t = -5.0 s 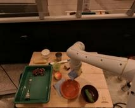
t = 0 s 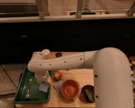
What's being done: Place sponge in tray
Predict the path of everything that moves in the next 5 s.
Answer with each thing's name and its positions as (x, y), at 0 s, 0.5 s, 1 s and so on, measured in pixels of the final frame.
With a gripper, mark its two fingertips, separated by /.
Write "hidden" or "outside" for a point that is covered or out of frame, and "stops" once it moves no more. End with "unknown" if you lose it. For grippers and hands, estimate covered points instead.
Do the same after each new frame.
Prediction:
blue sponge: (44, 87) (44, 87) (44, 87) (44, 88) (44, 88) (44, 88) (44, 87) (42, 86) (39, 86) (36, 85) (33, 85)
robot's right gripper: (45, 85)/(44, 85) (44, 86)/(43, 86) (45, 87)/(43, 87) (46, 87)/(42, 87) (47, 87)/(41, 87) (46, 87)/(42, 87) (45, 86)/(44, 86) (42, 85)/(41, 85) (38, 85)/(37, 85) (39, 85)/(30, 87) (41, 83)/(25, 87)

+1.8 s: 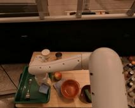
blue sponge: (44, 88) (44, 88) (45, 88) (43, 87) (40, 86) (37, 86) (34, 85) (33, 84) stops
robot's right gripper: (47, 87)/(41, 87) (46, 87)/(42, 87) (46, 87)/(42, 87) (42, 86)/(41, 86) (40, 85)/(39, 85) (38, 86)/(33, 87) (41, 84)/(26, 87) (41, 82)/(25, 86) (41, 80)/(25, 85) (40, 79)/(24, 84) (40, 79)/(23, 84)

